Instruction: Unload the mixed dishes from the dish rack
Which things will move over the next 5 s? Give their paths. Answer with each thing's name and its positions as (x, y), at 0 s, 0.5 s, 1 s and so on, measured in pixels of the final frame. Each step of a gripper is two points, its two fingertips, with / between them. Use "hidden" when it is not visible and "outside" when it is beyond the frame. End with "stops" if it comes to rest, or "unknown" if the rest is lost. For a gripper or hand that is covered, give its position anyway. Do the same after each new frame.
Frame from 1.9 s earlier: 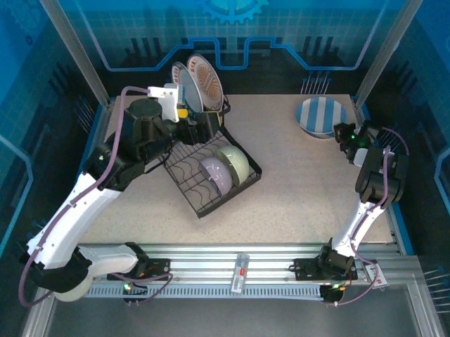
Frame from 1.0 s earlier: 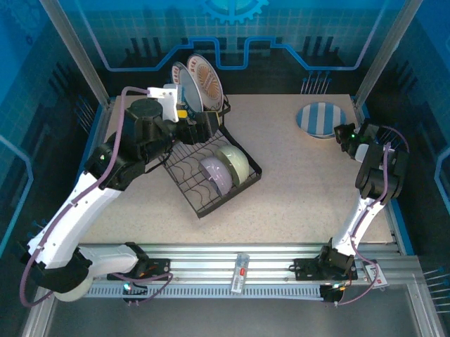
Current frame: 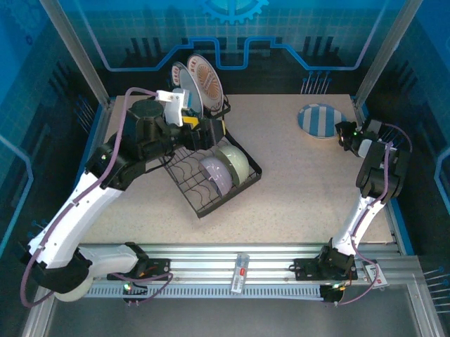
lavender bowl: (216, 176) (216, 176) (216, 176) (216, 176) (216, 176) (214, 177) (208, 179) (202, 180) (198, 181) stops
pale green bowl: (233, 165) (233, 165) (233, 165) (233, 165) (233, 165) (231, 166) (227, 168) (222, 171) stops
robot's left gripper: (197, 120)/(222, 123) (202, 124)/(226, 128) (202, 125)/(226, 129) (190, 125)/(217, 128) (176, 132)/(203, 128) (173, 127)/(201, 122) (169, 119)/(197, 113) (162, 110)/(190, 105) (173, 98)/(194, 94) (179, 94)/(186, 93) (185, 94)/(187, 93)
robot's right gripper: (335, 127)/(337, 133) (336, 121)/(340, 135) (329, 123)/(336, 137) (303, 117)/(315, 129) (265, 141)/(275, 145) (256, 159)/(263, 161) (249, 174)/(255, 176) (253, 156)/(269, 160) (254, 122)/(275, 125) stops

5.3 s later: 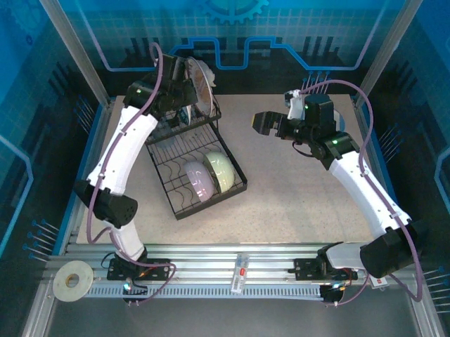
white plate with green rim: (180, 94) (185, 79) (191, 64) (200, 57) (226, 81) (252, 106) (272, 126) (271, 130) (269, 133) stops
robot's left gripper: (184, 94)/(186, 94) (175, 88)/(176, 88) (162, 81)/(164, 81) (215, 77)/(217, 77) (286, 121)/(286, 122) (274, 136)/(274, 137) (265, 146)/(265, 147) (262, 153)/(262, 154) stops
robot's right gripper: (254, 120)/(273, 123) (253, 115)/(272, 119) (263, 102)/(281, 109) (284, 96)/(300, 108) (304, 119)/(316, 137) (320, 130)/(327, 151) (306, 119)/(315, 137) (291, 122)/(298, 133) (287, 129)/(294, 137) (290, 134)/(294, 138) (292, 137)/(293, 138)

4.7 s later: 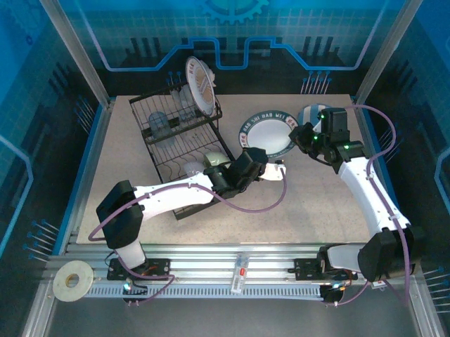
white plate with green rim: (269, 134) (269, 135) (282, 130) (295, 126) (310, 121) (325, 120) (328, 120) (326, 121) (324, 120) stops
robot's left gripper: (262, 153)/(262, 154) (262, 150)/(262, 156) (267, 128)/(270, 154) (263, 122)/(271, 149) (240, 110)/(265, 134) (213, 112)/(239, 118) (209, 114)/(236, 118) (207, 114)/(234, 118) (207, 115)/(234, 118) (205, 115)/(232, 118) (203, 117)/(230, 120)
robot's right gripper: (291, 135)/(293, 138) (292, 137)/(293, 138) (300, 135)/(301, 136) (306, 133)/(307, 134) (330, 127)/(331, 128) (342, 131)/(343, 133) (343, 129)/(343, 130) (341, 129)/(341, 130) (339, 127)/(339, 129) (339, 122)/(341, 129) (336, 119)/(341, 131)

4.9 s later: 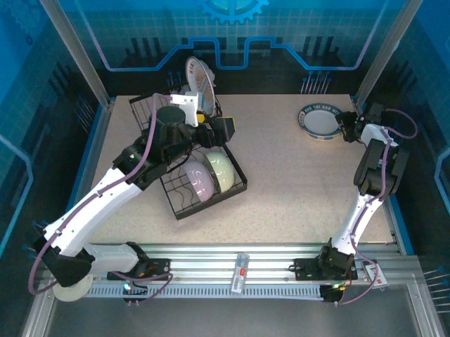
robot's left gripper: (204, 117)/(230, 120) (202, 118)/(228, 120) (196, 120)/(224, 122) (197, 101)/(227, 100) (198, 94)/(222, 89) (198, 92)/(217, 87) (203, 89)/(217, 86) (208, 88)/(214, 86) (210, 87)/(211, 87) (208, 89)/(208, 89) (202, 83)/(202, 83)
robot's right gripper: (336, 120)/(341, 131) (335, 121)/(341, 135) (333, 124)/(342, 140) (331, 124)/(341, 142) (299, 127)/(316, 142) (282, 136)/(301, 148) (279, 140)/(299, 151) (279, 140)/(298, 151) (275, 132)/(293, 142) (274, 129)/(289, 139) (272, 127)/(287, 137)

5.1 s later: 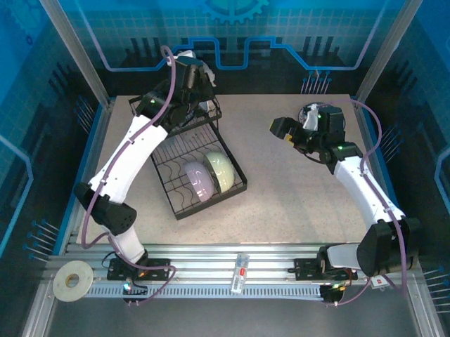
plate with orange sunburst pattern: (201, 84) (208, 79) (216, 72) (234, 79) (239, 87) (244, 96) (246, 101) (245, 101) (245, 103) (275, 104) (299, 109)
robot's left gripper: (202, 83)/(202, 83) (206, 86)/(207, 86) (213, 90)/(214, 91) (228, 107)/(228, 108) (237, 129)/(238, 130) (238, 126)/(238, 126) (237, 127)/(238, 128) (237, 128)/(237, 128) (238, 124)/(238, 131) (232, 106)/(243, 133) (176, 89)/(207, 106)
robot's right gripper: (271, 127)/(286, 138) (271, 121)/(287, 131) (278, 110)/(293, 120) (287, 87)/(302, 99) (278, 83)/(293, 94) (266, 97)/(279, 105) (268, 103)/(276, 108) (270, 105)/(273, 107) (271, 106)/(272, 107) (297, 111)/(297, 111) (327, 118)/(327, 118)

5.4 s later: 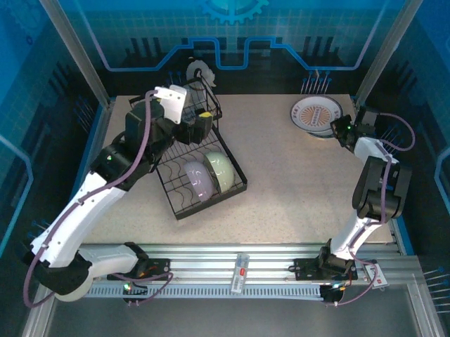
plate with orange sunburst pattern: (316, 114) (323, 114) (323, 115) (322, 116) (322, 117) (323, 119) stops
robot's left gripper: (174, 103)/(206, 114) (184, 120)/(211, 128) (189, 122)/(216, 129) (187, 122)/(214, 127) (187, 122)/(213, 127) (186, 126)/(212, 129) (187, 131)/(212, 132) (186, 132)/(211, 134) (186, 135)/(211, 137) (181, 151)/(206, 152) (175, 180)/(197, 175)
robot's right gripper: (332, 124)/(332, 125) (337, 125)/(337, 126) (336, 127)/(336, 128) (336, 128)/(336, 129) (334, 127)/(335, 131) (331, 121)/(335, 134) (333, 121)/(337, 135) (332, 124)/(338, 139) (330, 125)/(339, 142) (322, 128)/(333, 147) (289, 122)/(305, 135)

